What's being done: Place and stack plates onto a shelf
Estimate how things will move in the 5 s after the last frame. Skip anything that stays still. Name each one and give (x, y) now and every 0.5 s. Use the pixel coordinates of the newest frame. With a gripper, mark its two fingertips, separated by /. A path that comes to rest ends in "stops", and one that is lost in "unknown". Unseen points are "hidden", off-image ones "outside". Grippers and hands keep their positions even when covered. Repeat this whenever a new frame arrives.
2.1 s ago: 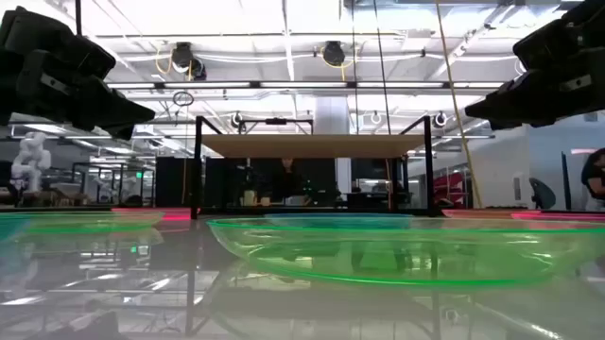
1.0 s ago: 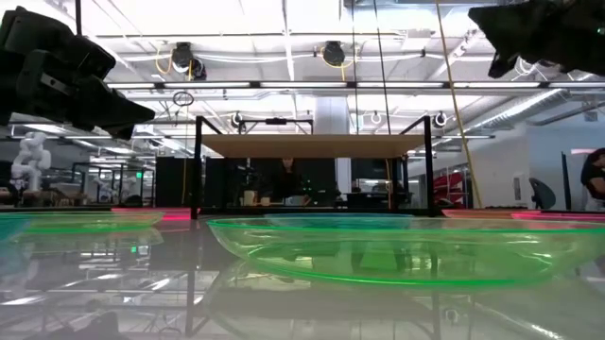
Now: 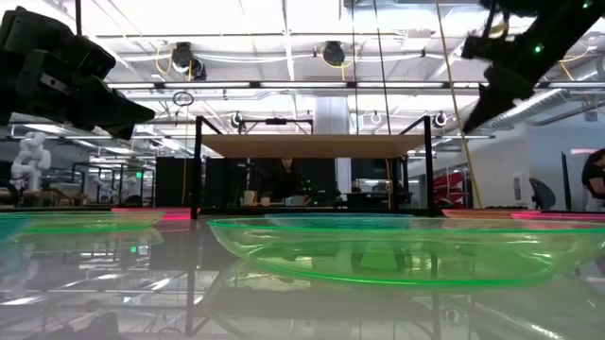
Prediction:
orange translucent plate: (485, 216) (485, 216) (485, 216) (485, 216) (485, 201) (462, 154) (410, 92) (368, 117) (368, 130) (372, 133) (373, 134)
robot's right gripper: (467, 133)/(468, 132) (476, 196)/(481, 189) (478, 225)/(483, 216) (485, 225)/(486, 223) (475, 198)/(475, 198) (450, 120)/(450, 120) (394, 68)/(394, 68) (357, 104)/(357, 104) (355, 124)/(355, 124) (355, 124)/(357, 123) (340, 76)/(342, 77)

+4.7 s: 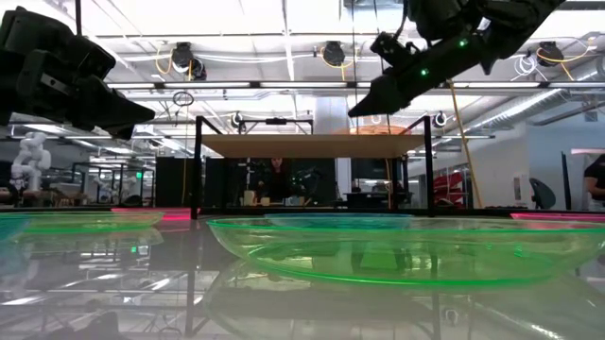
pink translucent plate: (154, 214) (154, 214) (154, 214) (154, 214) (154, 214) (154, 214) (154, 214) (154, 214) (154, 214) (143, 214) (142, 189)
robot's left gripper: (153, 117)/(152, 116) (153, 117)/(152, 116) (153, 117)/(152, 116) (155, 110)/(154, 109) (160, 60)/(158, 58) (171, 71)/(170, 70) (162, 150)/(162, 151) (150, 190)/(152, 199) (149, 211)/(149, 222) (148, 218)/(148, 219) (146, 188)/(146, 189)
robot's right gripper: (349, 113)/(352, 112) (352, 41)/(352, 46) (415, 4)/(408, 12) outside/(417, 4) outside outside outside outside outside/(417, 1) outside/(417, 6) outside/(417, 6)

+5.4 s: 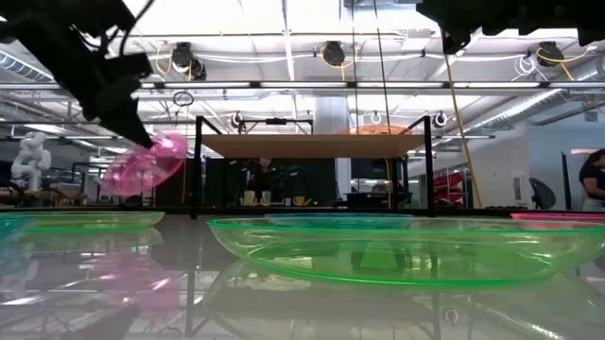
pink translucent plate: (145, 164) (218, 142) (291, 120) (365, 98) (368, 114) (369, 124) stops
robot's left gripper: (153, 146)/(153, 146) (199, 46)/(199, 46) (313, 50)/(313, 50) (357, 100)/(357, 100) (356, 105)/(356, 109) (355, 95)/(358, 105) (351, 94)/(356, 104) (361, 81)/(361, 82) (350, 114)/(349, 113) (343, 113)/(349, 112) (343, 109)/(349, 111)
robot's right gripper: outside/(417, 6) (418, 4)/(413, 12) outside outside outside outside outside stops

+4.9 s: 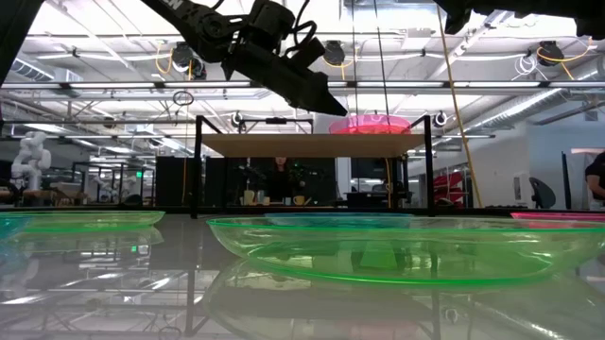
blue translucent plate: (338, 223) (338, 223) (338, 223) (338, 223) (338, 223) (338, 223) (338, 223) (338, 223) (346, 223) (364, 222) (372, 191)
robot's left gripper: (340, 111)/(347, 113) (350, 117)/(357, 124) (356, 119)/(363, 126) (328, 30)/(334, 26) outside outside (244, 6)/outside (245, 9)/outside (245, 11)/outside (245, 15)/(244, 1) (246, 17)/(244, 4)
robot's right gripper: outside outside outside outside (416, 0)/(411, 9) (490, 138)/(482, 143) (545, 147)/(533, 151) (453, 193)/(441, 187) (415, 230)/(398, 214) (407, 226)/(398, 217) (400, 213)/(400, 213)

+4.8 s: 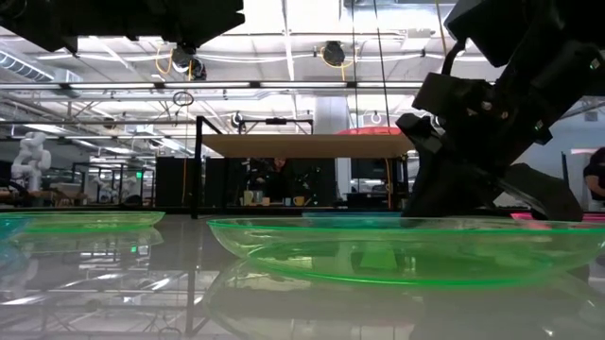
blue translucent plate: (374, 222) (368, 145) (362, 55) (369, 85) (374, 107) (373, 122) (373, 132) stops
robot's left gripper: (246, 17)/(244, 4) (246, 17)/(244, 4) (246, 18)/(244, 4) (246, 18)/(244, 5) (246, 18)/(244, 5) (246, 19)/(244, 6) (246, 19)/(244, 6) (213, 116)/(216, 109) (146, 184)/(146, 192) (138, 196)/(138, 206) (131, 215)/(130, 228)
robot's right gripper: (404, 223)/(404, 222) (396, 163)/(396, 163) (379, 31)/(379, 31) (362, 76)/(362, 76) (368, 97)/(368, 97) (368, 105)/(369, 103) (369, 102)/(371, 98) (369, 71)/(369, 71) (380, 43)/(378, 44) (382, 47)/(380, 47) (383, 49)/(381, 50)

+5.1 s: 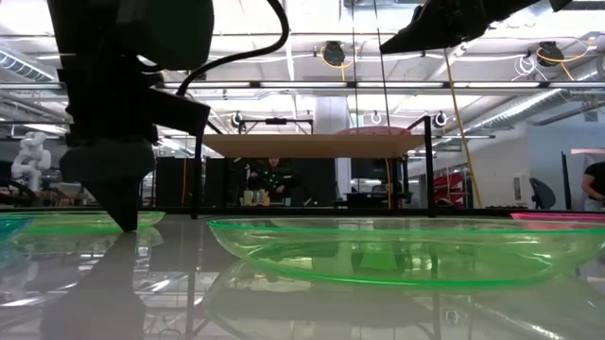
green translucent plate: (83, 221) (92, 221) (199, 147) (269, 133) (339, 118) (370, 125) (372, 133) stops
robot's left gripper: (131, 215)/(130, 228) (132, 218)/(132, 222) (190, 123)/(190, 123) (318, 63)/(318, 63) (351, 84)/(351, 84) (355, 96)/(355, 101) (348, 64)/(352, 69) (302, 21)/(303, 20) outside outside outside
robot's right gripper: (383, 50)/(381, 50) (383, 51)/(382, 51) (383, 49)/(381, 50) outside outside outside outside (504, 95)/(495, 101) (544, 141)/(529, 146) (560, 112)/(542, 115) outside

